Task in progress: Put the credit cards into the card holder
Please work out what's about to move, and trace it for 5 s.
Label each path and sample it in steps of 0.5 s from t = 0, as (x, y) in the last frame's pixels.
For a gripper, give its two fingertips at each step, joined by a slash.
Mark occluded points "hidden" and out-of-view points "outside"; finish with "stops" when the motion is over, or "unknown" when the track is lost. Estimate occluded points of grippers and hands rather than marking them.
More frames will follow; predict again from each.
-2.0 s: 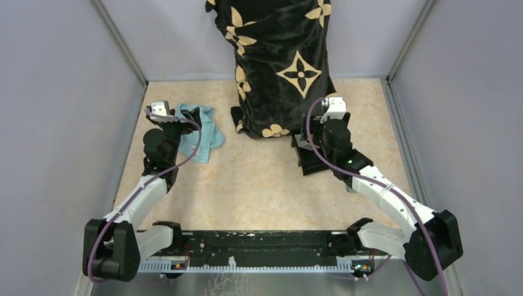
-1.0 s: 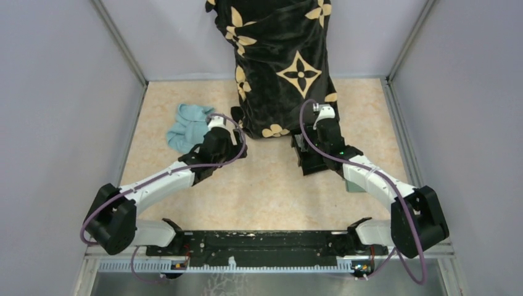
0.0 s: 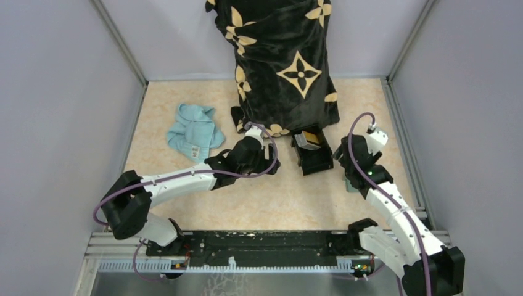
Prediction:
green card holder: (356, 181) (356, 181) (356, 181) hidden hidden hidden (287, 164) (284, 168) (273, 173) (263, 175) (269, 172)
robot's left gripper: (261, 160)/(279, 163) (265, 165)/(282, 169) (263, 166)/(280, 170) (261, 168)/(278, 172) (258, 168)/(276, 171) (249, 163)/(267, 164) (235, 161)/(253, 159) (229, 165)/(248, 162) (229, 173)/(247, 170) (220, 179)/(237, 174) (219, 180)/(237, 173)
robot's right gripper: (342, 150)/(358, 161) (347, 166)/(360, 179) (349, 166)/(360, 179) (349, 169)/(356, 177) (352, 172)/(352, 172) (350, 159)/(351, 159) (308, 138)/(309, 138) (287, 144)/(288, 144) (270, 149)/(270, 149) (247, 171)/(247, 171) (239, 177)/(246, 175)

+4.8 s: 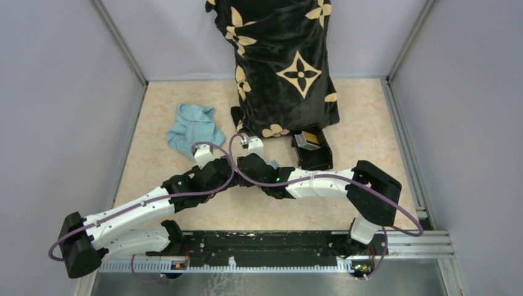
green card holder: (266, 173) (275, 172) (275, 172) (276, 172) (276, 173) (276, 174) stops
robot's left gripper: (219, 180)/(237, 174) (222, 168)/(239, 160) (238, 157)/(254, 152) (253, 156)/(266, 154) (266, 158)/(274, 158) (280, 165)/(286, 166) (279, 177)/(282, 177) (275, 178)/(275, 178) (273, 176)/(273, 176) stops
robot's right gripper: (238, 174)/(245, 172) (247, 189)/(254, 187) (247, 187)/(254, 185) (252, 189)/(258, 186) (247, 189)/(253, 186) (247, 195)/(253, 191) (249, 198)/(256, 192) (253, 195)/(262, 187) (255, 194)/(269, 183) (280, 187)/(281, 187) (282, 194)/(282, 193)

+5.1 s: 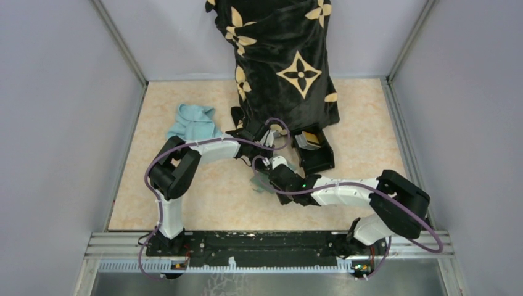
green card holder: (273, 176) (268, 169) (259, 166) stops
robot's left gripper: (272, 173)/(272, 173) (269, 170)/(269, 170) (260, 166)/(261, 166) (257, 165)/(259, 165) (258, 165)/(258, 165) (258, 165)/(258, 165) (258, 165)/(258, 165) (258, 165)/(258, 165) (257, 164)/(257, 164) (255, 160)/(257, 160) (252, 162)/(255, 162)
robot's right gripper: (281, 194)/(281, 194) (268, 188)/(268, 188) (261, 187)/(261, 187) (264, 179)/(268, 176) (292, 149)/(303, 147) (305, 139)/(316, 139) (303, 139)/(314, 140) (302, 138)/(310, 138) (302, 137)/(306, 137) (304, 137)/(306, 137) (311, 134)/(311, 134)

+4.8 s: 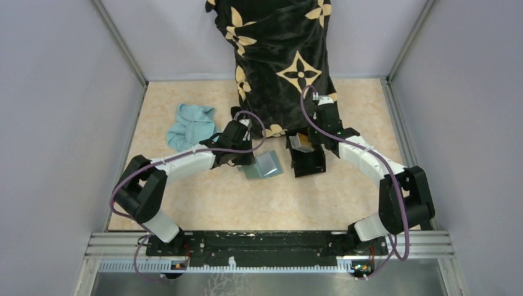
gold credit card: (306, 140) (304, 140) (301, 144) (284, 162) (273, 167) (268, 169) (266, 169) (266, 165) (267, 163) stops
robot's left gripper: (253, 161)/(255, 161) (252, 160)/(257, 160) (255, 155)/(262, 157) (255, 158)/(261, 160) (261, 159)/(266, 163) (262, 163)/(266, 167) (264, 168)/(265, 169) (264, 166)/(264, 166) (265, 163)/(265, 163) stops
robot's right gripper: (309, 135)/(310, 135) (315, 134)/(316, 133) (306, 141)/(306, 141) (290, 159)/(290, 159) (278, 161)/(279, 161) (274, 162)/(274, 162) (272, 161)/(272, 161) (273, 159)/(281, 157) (274, 161)/(280, 158) (270, 158)/(274, 157) (268, 158)/(268, 158)

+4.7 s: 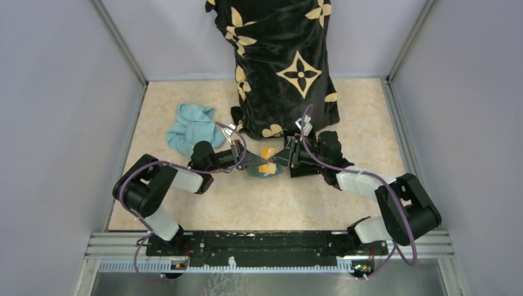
gold credit card: (268, 160) (267, 161) (265, 162) (264, 162) (263, 163) (261, 164) (260, 164) (258, 165) (257, 166) stops
robot's left gripper: (266, 161)/(266, 161) (261, 162)/(262, 161) (252, 157)/(255, 156) (251, 167)/(254, 166) (248, 173)/(251, 172) (247, 174)/(249, 174) (236, 172)/(239, 172) (230, 169)/(233, 168) (227, 157)/(230, 156) (231, 165)/(234, 165) (233, 166)/(235, 166)
robot's right gripper: (269, 158)/(271, 158) (269, 160)/(269, 160) (280, 148)/(280, 148) (282, 157)/(282, 157) (280, 160)/(280, 160) (267, 158)/(267, 157) (254, 167)/(255, 167) (248, 167)/(248, 167) (245, 167)/(245, 167) (245, 167)/(245, 167) (250, 169)/(251, 168)

